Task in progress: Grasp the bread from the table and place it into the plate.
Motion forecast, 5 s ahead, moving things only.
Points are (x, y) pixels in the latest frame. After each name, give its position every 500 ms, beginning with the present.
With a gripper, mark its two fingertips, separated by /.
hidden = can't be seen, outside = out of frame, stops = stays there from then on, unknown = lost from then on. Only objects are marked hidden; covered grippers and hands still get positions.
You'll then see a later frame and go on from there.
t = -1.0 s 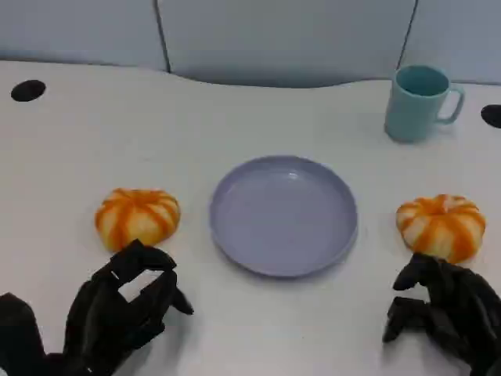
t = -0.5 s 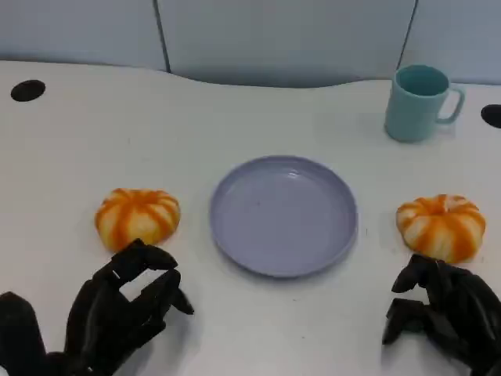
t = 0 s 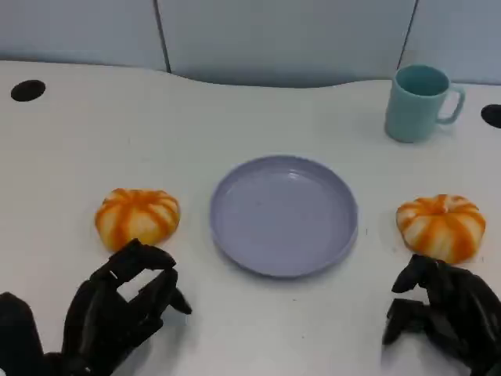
orange striped bread roll: (138, 220) (138, 220) (138, 220) (138, 220) (138, 220) (138, 220) (138, 220) (142, 219) (146, 217) (146, 202) (189, 194)
left black robot gripper: (189, 312)/(174, 263) (183, 310)/(178, 244) (177, 308)/(183, 225) (162, 299)/(185, 200) (145, 268)/(175, 168) (135, 254)/(160, 172) (136, 247)/(160, 190) (141, 244)/(162, 197) (146, 240)/(164, 204) (147, 230)/(162, 191) (186, 224)/(205, 185)
right black robot gripper: (385, 342)/(394, 290) (383, 342)/(392, 290) (380, 342)/(390, 289) (376, 342)/(386, 289) (372, 342)/(383, 290) (372, 343)/(383, 291) (375, 342)/(385, 291) (376, 346)/(387, 294) (377, 349)/(388, 297) (375, 349)/(387, 297) (373, 350)/(384, 298)

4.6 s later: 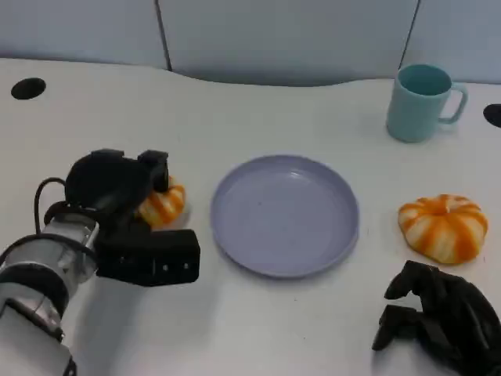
orange striped bread roll: (146, 199) (200, 193) (255, 188) (289, 191) (290, 208) (292, 225) (293, 236) stops
left black robot gripper: (147, 228)/(161, 189) (196, 223)/(215, 184) (245, 218)/(270, 180) (276, 213)/(302, 171) (278, 210)/(300, 157) (280, 206)/(298, 143) (268, 206)/(274, 141) (237, 211)/(215, 160) (217, 295)/(203, 230) (207, 323)/(191, 268) (196, 318)/(179, 268)
right black robot gripper: (375, 349)/(387, 297) (373, 350)/(384, 298) (370, 351)/(381, 299) (368, 352)/(379, 299) (368, 351)/(378, 299) (367, 351)/(378, 299) (366, 351)/(377, 298) (366, 350)/(377, 298) (371, 355)/(381, 303) (377, 356)/(388, 304) (384, 352)/(396, 302)

